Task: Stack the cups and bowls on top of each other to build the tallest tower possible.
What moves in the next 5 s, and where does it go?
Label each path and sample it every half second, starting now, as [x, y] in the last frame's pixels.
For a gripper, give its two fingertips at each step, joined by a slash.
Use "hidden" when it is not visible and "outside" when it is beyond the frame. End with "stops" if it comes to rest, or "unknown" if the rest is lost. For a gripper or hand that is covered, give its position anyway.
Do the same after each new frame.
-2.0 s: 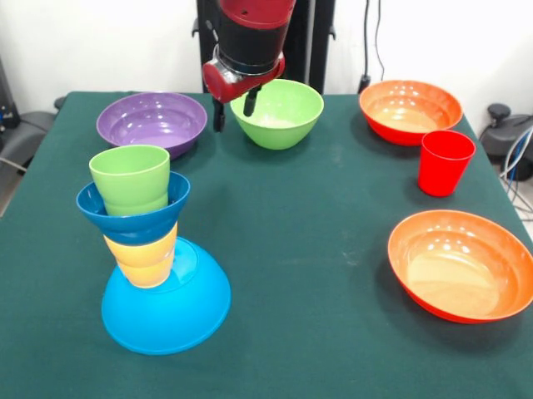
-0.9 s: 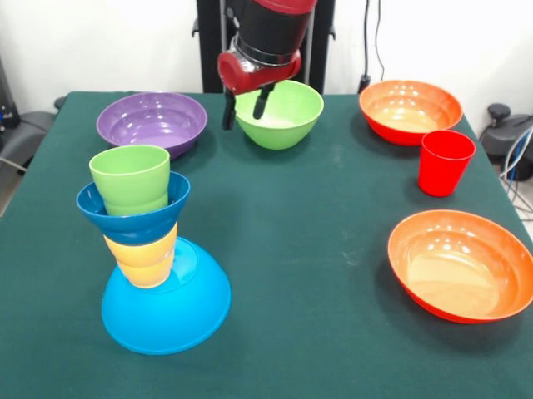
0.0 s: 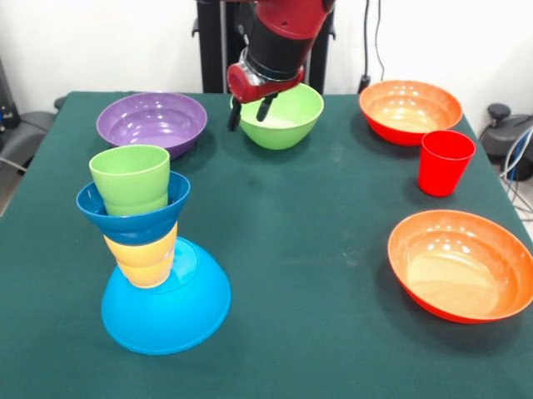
green bowl: [277, 114] [277, 114] [277, 114] [277, 114] [282, 111] [283, 110] [272, 98] [216, 70] [178, 48] [149, 13] [119, 6]
gripper: [259, 120]/[238, 127] [250, 115]/[230, 122] [254, 118]/[235, 126] [262, 129]/[244, 137] [258, 131]/[256, 132] [261, 129]/[260, 130] [238, 100]/[238, 100] [167, 54]/[167, 54] [130, 29]/[130, 29] outside outside

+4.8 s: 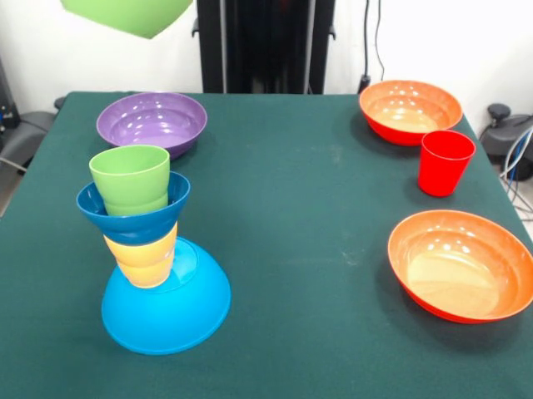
green bowl: [124, 0] [110, 14] [97, 26] [82, 21] [70, 13] [85, 27] [114, 46] [190, 55] [279, 57] [295, 65] [290, 67]
gripper: outside outside [29, 26]/[29, 26] [14, 28]/[14, 28] outside [24, 40]/[24, 40] [39, 57]/[39, 57] [113, 65]/[113, 65] [210, 64]/[210, 64] [237, 74]/[237, 74] [227, 76]/[227, 76]

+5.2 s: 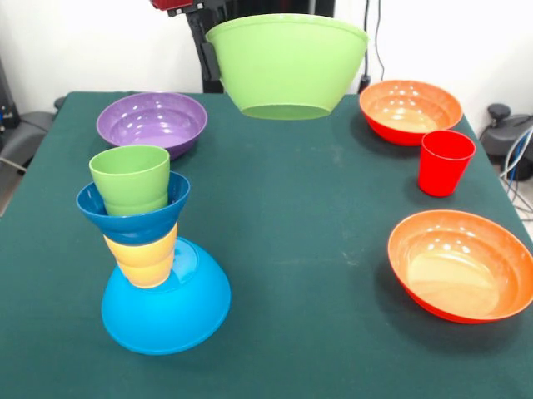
green bowl: [286, 66] [285, 65] [288, 67] [287, 73] [289, 81] [301, 94] [305, 97] [305, 95] [304, 94] [303, 94] [294, 93]
gripper: [225, 74]/[225, 74] [224, 73]/[224, 73] [228, 75]/[228, 75] [227, 80]/[227, 80] [228, 88]/[228, 88] [245, 102]/[245, 102] [246, 103]/[246, 103] [246, 101]/[246, 101] [245, 99]/[245, 99] [244, 99]/[244, 99] [239, 99]/[239, 99]

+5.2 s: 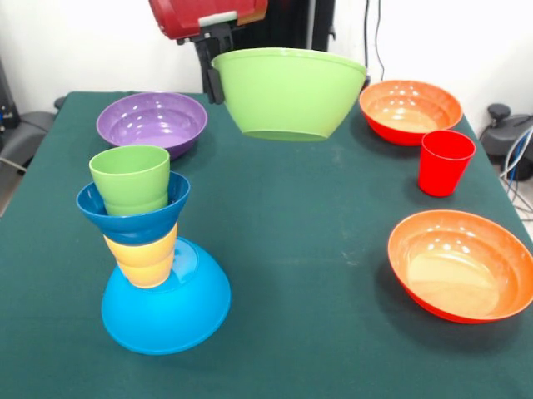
green bowl: [289, 93] [251, 67] [183, 35] [105, 24] [59, 28] [90, 0] [97, 2] [73, 11] [69, 27] [92, 42] [97, 51]
gripper: [232, 98]/[232, 98] [196, 77]/[196, 77] [121, 32]/[121, 32] [27, 18]/[27, 18] outside outside outside [6, 12]/[6, 12] [4, 24]/[4, 24] [31, 43]/[31, 43] [34, 55]/[34, 55]

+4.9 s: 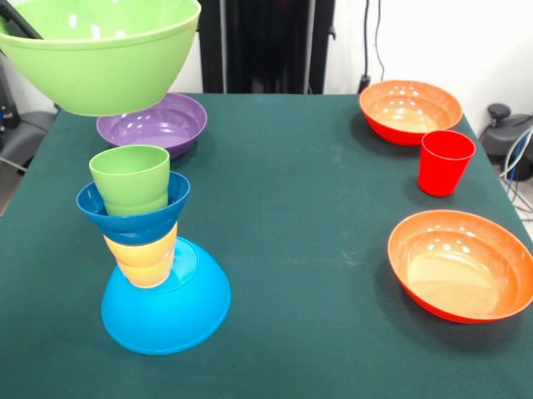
green bowl: [99, 49] [90, 57] [87, 65] [86, 79] [89, 92] [84, 118] [82, 122] [82, 122] [83, 122] [88, 123] [95, 124]
gripper: [35, 53]/[35, 53] [25, 60]/[25, 60] [22, 67]/[22, 67] [19, 80]/[19, 80] [27, 94]/[27, 94] [19, 119]/[19, 119] [17, 123]/[17, 123] [17, 123]/[17, 123] [17, 123]/[17, 123] [24, 124]/[24, 124] [33, 125]/[33, 125]

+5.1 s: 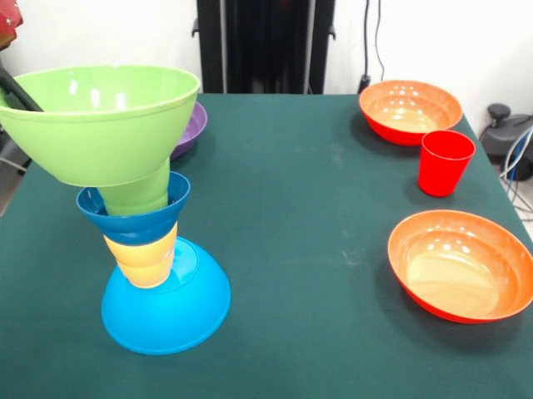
green bowl: [97, 124] [102, 125] [102, 135] [102, 140] [102, 140] [101, 127] [103, 111] [109, 98] [126, 111] stops
gripper: [34, 125]/[34, 125] [40, 126]/[40, 126] [40, 137]/[40, 137] [40, 142]/[40, 142] [40, 142]/[40, 142] [40, 133]/[40, 133] [32, 107]/[32, 107] [49, 101]/[49, 101] [66, 113]/[66, 113] stops

